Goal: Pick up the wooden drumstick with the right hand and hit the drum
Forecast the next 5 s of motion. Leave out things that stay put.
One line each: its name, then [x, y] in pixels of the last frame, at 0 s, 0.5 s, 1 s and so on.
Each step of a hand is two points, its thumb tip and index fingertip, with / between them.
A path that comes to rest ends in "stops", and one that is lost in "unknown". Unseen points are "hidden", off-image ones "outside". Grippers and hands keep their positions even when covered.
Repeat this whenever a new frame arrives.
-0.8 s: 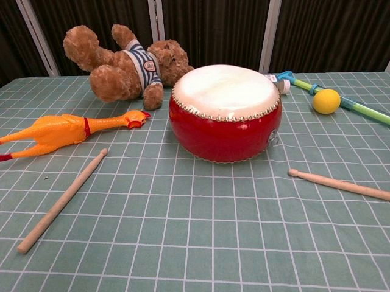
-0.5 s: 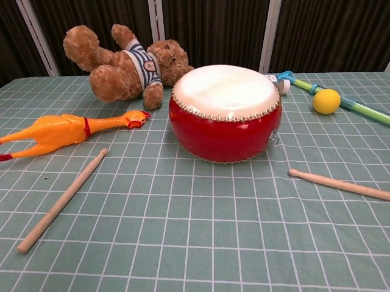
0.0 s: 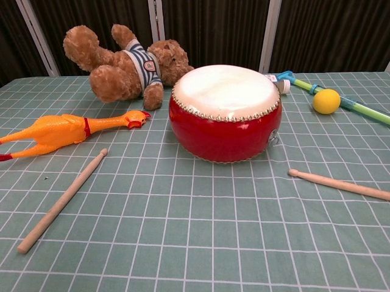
wooden drumstick: [349, 187] [349, 187] [349, 187] [349, 187] [349, 186] [348, 187] [343, 156] [345, 108] [356, 42] [357, 10] [303, 61]
right robot hand: outside outside outside outside outside outside outside outside outside [363, 37]/[374, 25] [344, 74]/[353, 60]

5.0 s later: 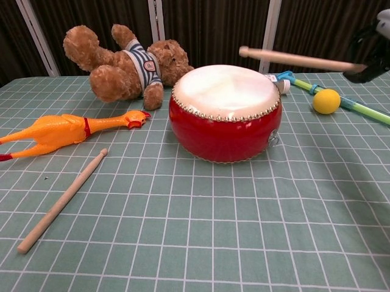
wooden drumstick: [303, 61] [294, 74] [333, 40] [352, 25] [305, 79] [309, 106] [334, 92] [354, 138] [353, 188] [355, 193] [351, 198]
right robot hand: [344, 74]/[353, 60] [333, 78]/[336, 64] [351, 56]/[359, 44] [361, 48]/[372, 36] [343, 84]/[346, 71] [345, 89]/[342, 78] [374, 81]/[376, 66] outside outside outside outside

